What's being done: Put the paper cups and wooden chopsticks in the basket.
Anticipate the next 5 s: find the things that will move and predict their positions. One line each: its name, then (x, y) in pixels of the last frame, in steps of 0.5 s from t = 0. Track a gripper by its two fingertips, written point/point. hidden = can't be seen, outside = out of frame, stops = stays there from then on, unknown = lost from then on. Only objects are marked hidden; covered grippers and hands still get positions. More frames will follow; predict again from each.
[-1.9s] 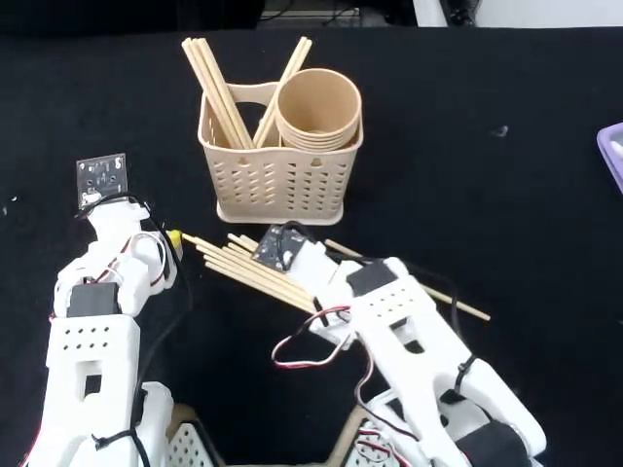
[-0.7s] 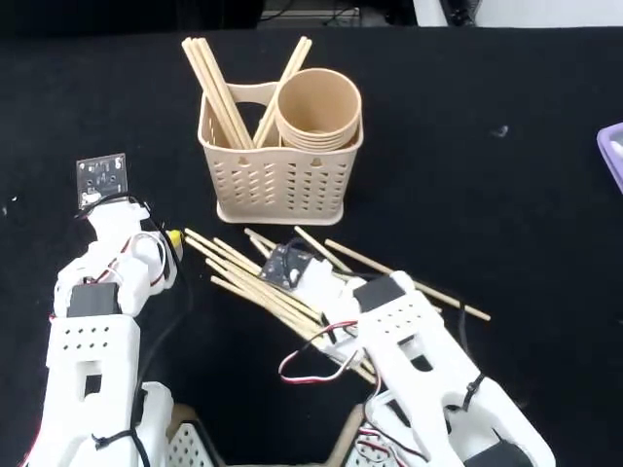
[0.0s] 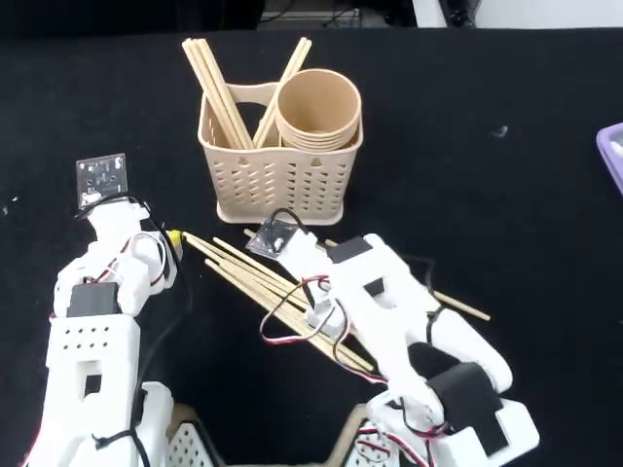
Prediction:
wooden chopstick: (287, 291) (287, 290) (296, 297) (304, 304) (309, 267) (297, 155) (275, 84) (238, 76) (218, 100) (214, 119) (214, 119)
wooden chopstick: (313, 297) (311, 298) (310, 299) (310, 300) (313, 267) (301, 152) (279, 80) (240, 73) (225, 91) (225, 105) (225, 105)
left gripper: (156, 251)/(171, 247) (156, 251)/(171, 247) (156, 251)/(171, 247) (156, 251)/(171, 247) (153, 250)/(168, 246) (138, 244)/(151, 238) (129, 240)/(141, 233) stops
right gripper: (310, 313)/(325, 292) (311, 304)/(329, 282) (307, 305)/(321, 288) (304, 306)/(315, 293) (308, 279)/(319, 270) (300, 203)/(315, 197) (279, 144)/(296, 139) (240, 109)/(253, 102) (230, 92)/(255, 76) (321, 200)/(352, 182) (374, 291)/(403, 273)

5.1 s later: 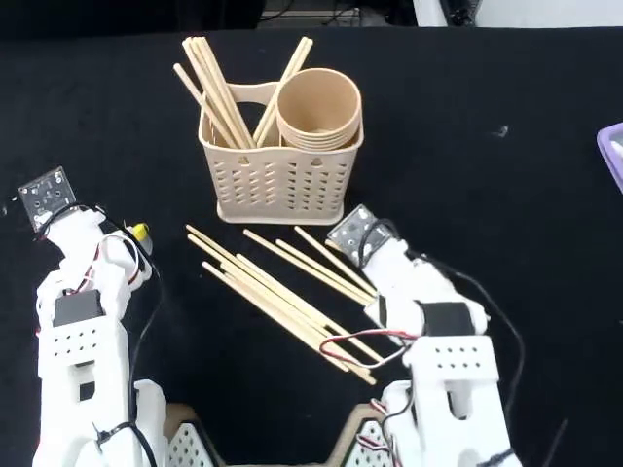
wooden chopstick: (351, 288) (351, 288) (353, 287) (353, 292) (353, 294) (351, 295) (343, 294) (341, 269) (304, 239) (258, 210) (212, 180)
wooden chopstick: (363, 283) (363, 283) (363, 283) (365, 293) (365, 296) (363, 297) (361, 299) (362, 281) (330, 257) (291, 232) (251, 207)
wooden chopstick: (408, 279) (408, 279) (406, 280) (395, 297) (392, 303) (386, 310) (378, 313) (377, 294) (357, 300) (330, 315) (304, 329)
wooden chopstick: (319, 276) (319, 276) (319, 276) (317, 280) (316, 282) (316, 282) (313, 286) stops
right gripper: (372, 298)/(401, 278) (356, 304)/(384, 280) (363, 297)/(387, 270) (367, 300)/(384, 278) (362, 305)/(380, 287) (349, 307)/(365, 290) (347, 298)/(357, 287) (353, 280)/(363, 271) (319, 256)/(330, 248) (275, 231)/(288, 223) (232, 206)/(245, 197)

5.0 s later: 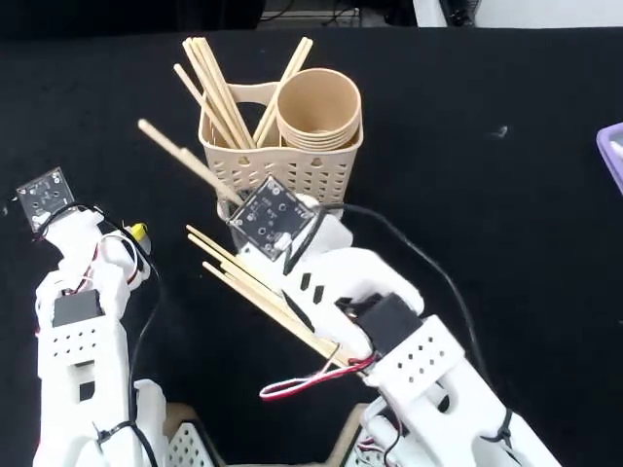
wooden chopstick: (212, 180) (213, 83) (199, 68) (201, 83) (215, 100) (220, 107) stops
wooden chopstick: (251, 207) (226, 109) (210, 83) (216, 117) stops
wooden chopstick: (304, 329) (309, 337) (309, 337) (309, 337) (309, 337) (309, 337) (309, 337) (309, 337) (309, 337) (308, 326) (308, 315)
wooden chopstick: (274, 316) (274, 316) (274, 316) (274, 316) (274, 316) (274, 316) (274, 316) (274, 316) (274, 316) (270, 310) (265, 305)
left gripper: (128, 239)/(141, 233) (128, 239)/(141, 233) (128, 239)/(141, 233) (128, 239)/(141, 233) (133, 239)/(145, 233) (175, 271)/(185, 280) (223, 296)/(227, 316) (260, 300)/(256, 325) (296, 305)/(284, 335) (291, 305)/(282, 328) (285, 305)/(279, 321)
right gripper: (232, 206)/(245, 197) (215, 125)/(234, 115) (188, 72)/(204, 61) (191, 81)/(226, 51) (327, 170)/(358, 157) (400, 243)/(421, 237) (413, 267)/(429, 262) stops

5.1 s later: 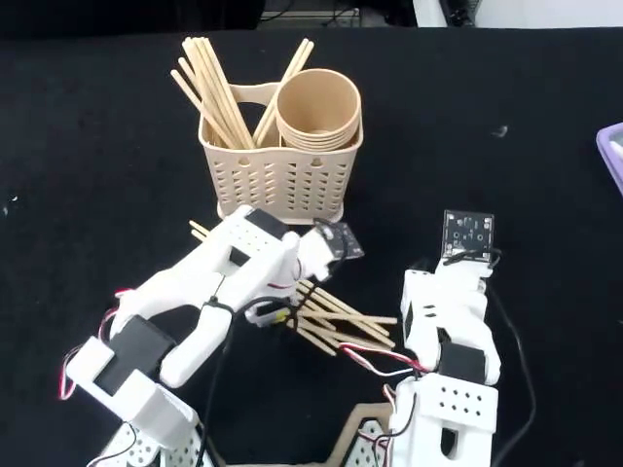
wooden chopstick: (308, 313) (300, 301) (304, 301) (297, 298) (290, 295) (258, 234) (226, 173) (144, 63) (175, 34) (211, 66) (228, 84)
wooden chopstick: (305, 325) (299, 293) (298, 289) (293, 289) (289, 289) (256, 229) (222, 168) (139, 61) (170, 32) (204, 66) (211, 88)
left gripper: (284, 306)/(278, 320) (286, 293)/(282, 317) (289, 292)/(282, 321) (285, 292)/(281, 313) (281, 292)/(280, 305) (246, 250)/(252, 260) (210, 207)/(223, 216) (167, 118)/(189, 116) (191, 70)/(212, 66) (214, 101)/(232, 97) (158, 159)/(174, 154)
right gripper: (415, 265)/(430, 260) (415, 265)/(430, 260) (415, 265)/(430, 260) (414, 265)/(429, 260) (413, 266)/(428, 261) (421, 263)/(436, 259) (429, 260)/(443, 258) stops

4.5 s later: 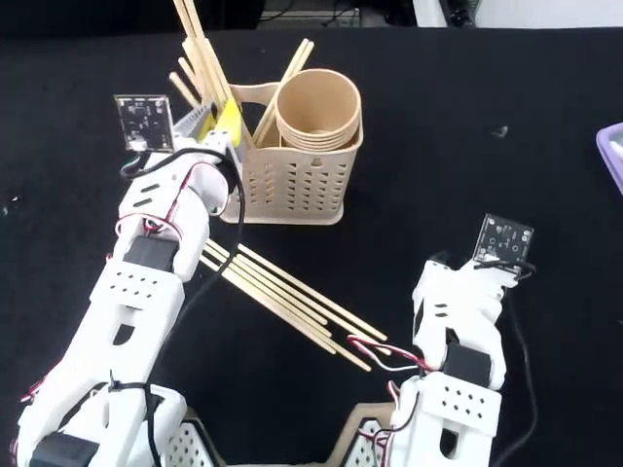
wooden chopstick: (211, 66) (228, 84) (245, 102) stops
wooden chopstick: (204, 66) (211, 88) (218, 110) stops
wooden chopstick: (258, 276) (258, 276) (258, 276) (258, 276) (258, 276) (258, 276) (254, 281) (258, 290) (274, 292) stops
wooden chopstick: (260, 286) (260, 286) (260, 286) (260, 286) (260, 286) (260, 286) (255, 291) (249, 300) (251, 299) (250, 293) (250, 293)
wooden chopstick: (295, 318) (295, 318) (295, 318) (295, 318) (295, 318) (295, 318) (296, 320) (309, 317) (327, 309) stops
wooden chopstick: (313, 305) (313, 305) (313, 305) (313, 305) (313, 305) (313, 305) (311, 308) (317, 311) (336, 307) (342, 304) (342, 305)
wooden chopstick: (311, 292) (311, 292) (311, 292) (311, 292) (311, 292) (311, 293) (310, 297) (319, 303) (336, 301) (341, 297) (342, 298)
left gripper: (214, 101)/(232, 97) (158, 159)/(174, 154) (101, 216)/(116, 211) (126, 267)/(141, 262) (131, 277)/(146, 272) stops
right gripper: (431, 258)/(445, 256) (429, 261)/(443, 258) (426, 265)/(441, 261) (388, 245)/(411, 238) (329, 285)/(358, 265) (295, 320)/(320, 292) (291, 318)/(308, 293) (304, 315)/(315, 298) (323, 314)/(334, 296) (326, 308)/(338, 289) (327, 309)/(338, 291)

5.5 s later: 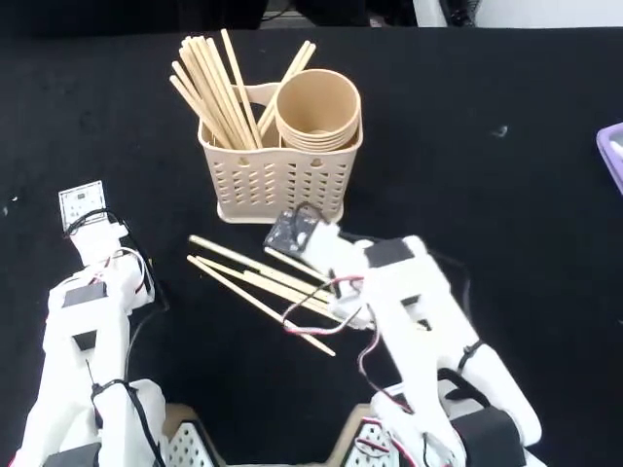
wooden chopstick: (272, 272) (306, 276) (306, 276) (307, 275) (316, 270) (318, 279) (318, 294) (318, 293) (318, 292) (317, 285) (312, 274)
wooden chopstick: (342, 305) (342, 305) (342, 305) (343, 302) (348, 287) (353, 292) (357, 306) (357, 306) (357, 306) (355, 300) (353, 291)
wooden chopstick: (344, 290) (344, 289) (344, 289) (345, 288) (353, 283) (357, 290) (362, 304) (362, 303) (362, 303) (359, 296) (357, 288)
right gripper: (337, 300)/(344, 287) (374, 305)/(386, 286) (340, 299)/(356, 277) (324, 296)/(339, 274) (335, 280)/(344, 266) (340, 290)/(349, 276) (340, 306)/(350, 292) (340, 306)/(350, 292) (340, 305)/(350, 292) (336, 296)/(344, 285) (335, 288)/(344, 278)

